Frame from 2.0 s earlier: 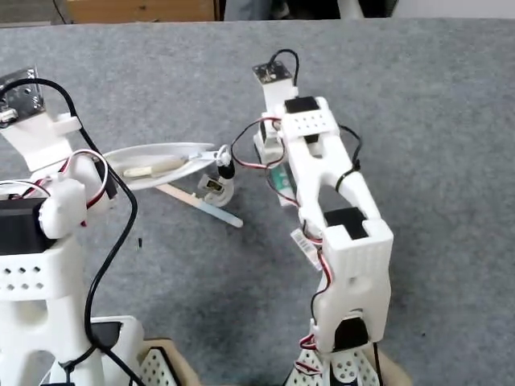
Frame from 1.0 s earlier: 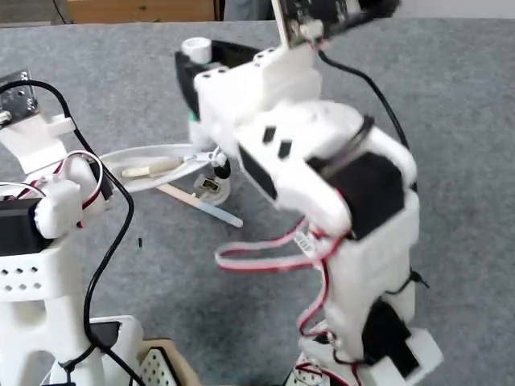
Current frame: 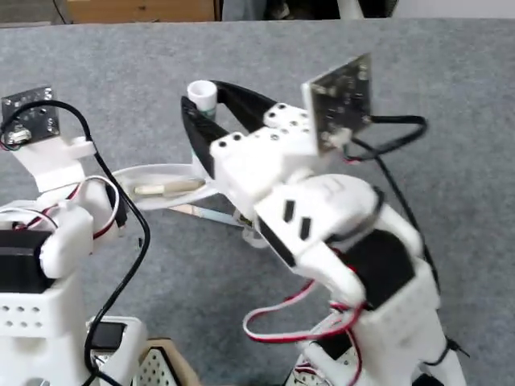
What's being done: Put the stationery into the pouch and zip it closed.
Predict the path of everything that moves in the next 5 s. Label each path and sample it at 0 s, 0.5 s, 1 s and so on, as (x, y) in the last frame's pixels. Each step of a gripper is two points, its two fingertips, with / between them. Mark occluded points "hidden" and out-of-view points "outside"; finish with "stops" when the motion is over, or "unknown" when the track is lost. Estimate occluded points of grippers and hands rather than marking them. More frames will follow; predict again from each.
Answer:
translucent zip pouch: (169, 187) (159, 175) (162, 180) (162, 180) (162, 178) (161, 175) (161, 175) (152, 170) (143, 167) stops
green and white glue stick: (204, 131) (175, 133) (175, 146) (176, 156) (179, 164) (181, 171) (168, 177) (148, 175) (139, 172) stops
pink and blue pen: (209, 215) (196, 211) stops
left gripper: (106, 185)/(113, 189) (96, 176)/(103, 180) (99, 176)/(106, 180) (99, 175)/(106, 179) (97, 174)/(105, 178) (96, 173)/(103, 177) (96, 173)/(103, 177) (86, 172)/(93, 176) (77, 172)/(84, 176) stops
right gripper: (184, 99)/(215, 84) (153, 107)/(180, 92) (153, 126)/(179, 111) (160, 145)/(183, 128) (169, 163)/(190, 144) (179, 181)/(197, 160) (185, 180)/(216, 141) (196, 174)/(228, 135) (243, 177)/(271, 147) (273, 201)/(300, 179) (282, 232)/(310, 216)

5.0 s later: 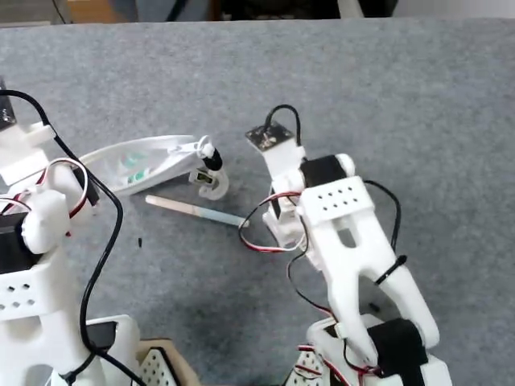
small stationery item with barcode: (310, 252) hidden (310, 252) (310, 252) (310, 252) (308, 249) (306, 227) hidden hidden hidden (153, 129)
right gripper: (282, 232)/(310, 216) (280, 244)/(307, 227) (285, 246)/(313, 229) (286, 244)/(313, 230) (285, 244)/(311, 230) (291, 240)/(308, 231) (294, 213)/(307, 206) (257, 160)/(271, 153) (196, 96)/(212, 88) (175, 88)/(190, 83) (153, 81)/(169, 77)

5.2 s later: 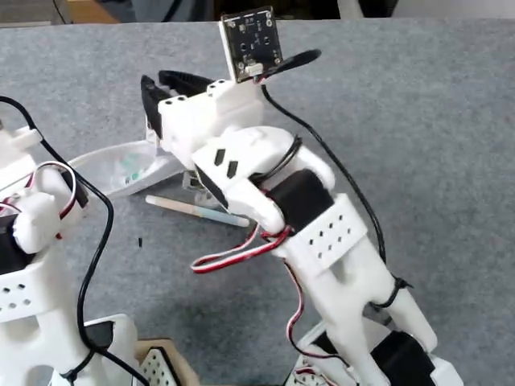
translucent zip pouch: (133, 169) (129, 165) (129, 164) (123, 163) (119, 161) stops
green and white glue stick: (134, 169) (131, 165) (131, 163) (126, 160) (123, 157) stops
pink and blue pen: (196, 211) (196, 211) (196, 211) (196, 211) (196, 210) (196, 210) (196, 207) (198, 206) (220, 210) (264, 208) (303, 219)
small stationery item with barcode: (153, 129) (114, 179) (113, 179) hidden hidden hidden hidden hidden hidden hidden hidden
right gripper: (145, 78)/(161, 75) (130, 88)/(139, 85) (193, 109)/(200, 105) (259, 182)/(271, 173) (259, 212)/(275, 198) (243, 222)/(259, 205) (233, 227)/(246, 211) (233, 228)/(240, 217) (250, 230)/(258, 219) (291, 220)/(298, 209) (277, 190)/(287, 177)

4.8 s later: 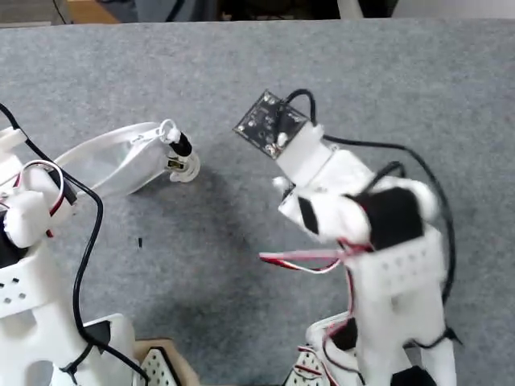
translucent zip pouch: (118, 160) (118, 161) (118, 161) (118, 161) (118, 161) (118, 161) (118, 161) (118, 161) (133, 170) (152, 184) (157, 189)
green and white glue stick: (122, 154) (123, 156) (123, 156) (123, 156) (123, 156) (123, 156) (123, 156) (123, 156) (133, 170) (142, 183) (142, 186)
pink and blue pen: (302, 195) (306, 256) (306, 256) (306, 256) (306, 256) (306, 256) (308, 258) hidden (291, 109) (253, 106) (186, 134)
left gripper: (56, 175)/(63, 179) (56, 176)/(63, 180) (56, 176)/(63, 180) (56, 176)/(63, 180) (56, 176)/(63, 180) (56, 176)/(63, 180) (56, 176)/(63, 180) (56, 176)/(63, 180) (68, 178)/(75, 182) (86, 185)/(93, 189) (91, 188)/(98, 192)
right gripper: (286, 195)/(295, 182) (263, 183)/(275, 170) (266, 245)/(285, 227) (262, 247)/(281, 228) (264, 247)/(284, 228) (267, 249)/(284, 230) (270, 243)/(281, 231) (280, 211)/(290, 202) (276, 134)/(293, 127) (222, 81)/(246, 70) (149, 114)/(170, 97)

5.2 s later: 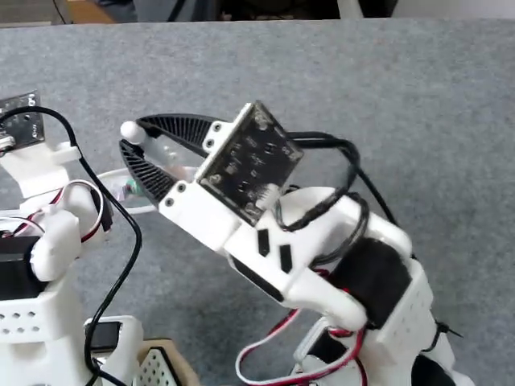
translucent zip pouch: (156, 189) (156, 189) (156, 189) (156, 189) (157, 192) (155, 190) (154, 188) (163, 182) (173, 206) stops
green and white glue stick: (140, 187) (140, 187) (140, 187) (141, 187) (140, 188) (135, 186) (134, 186) (172, 184) (187, 209) hidden hidden
pink and blue pen: (159, 154) (152, 152) (163, 161) (177, 172) (176, 191) (170, 187) (164, 187) (171, 184) (188, 209) (185, 206) (186, 203)
left gripper: (90, 188)/(97, 192) (90, 188)/(97, 192) (90, 188)/(97, 192) (90, 188)/(97, 192) (90, 188)/(97, 192) (89, 188)/(96, 192) (87, 188)/(94, 192) (97, 170)/(105, 172) (111, 172)/(119, 173) (106, 174)/(115, 176) (105, 175)/(114, 176)
right gripper: (122, 142)/(139, 122) (114, 138)/(131, 118) (133, 147)/(150, 128) (163, 164)/(178, 145) (181, 203)/(193, 184) (176, 200)/(186, 182) (183, 198)/(215, 138) (208, 191)/(253, 126) (229, 228)/(251, 186) (222, 236)/(235, 215) (224, 225)/(235, 210)

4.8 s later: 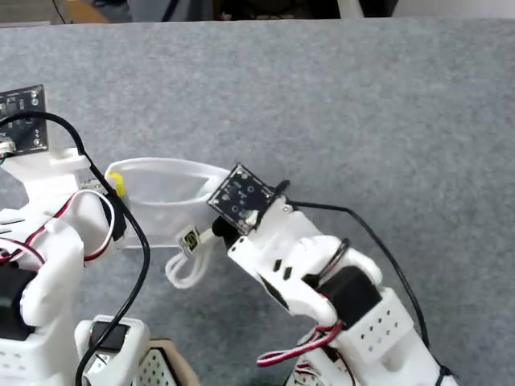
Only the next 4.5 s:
translucent zip pouch: (172, 204) (175, 203) (175, 203) (177, 203) (170, 203) (170, 205) (178, 198) (185, 191) (190, 190) (188, 199)
green and white glue stick: hidden hidden hidden hidden hidden hidden hidden hidden (173, 182) (167, 194)
pink and blue pen: (185, 203) (188, 203) (188, 203) (188, 203) (183, 203) (184, 208) (191, 202) (199, 196) (204, 196) (201, 205)
left gripper: (105, 175)/(113, 176) (105, 175)/(114, 176) (105, 175)/(114, 176) (106, 175)/(115, 176) (103, 174)/(111, 175) (105, 173)/(114, 175) (105, 169)/(114, 171) (105, 166)/(115, 167) (112, 163)/(121, 164) (121, 173)/(130, 175)
right gripper: (216, 226)/(227, 215) (234, 224)/(247, 203) (234, 220)/(266, 178) (214, 211)/(245, 171) (201, 209)/(223, 181) (206, 220)/(219, 203) (216, 215)/(228, 196) (225, 211)/(236, 189) (228, 215)/(241, 192) (233, 225)/(246, 205)

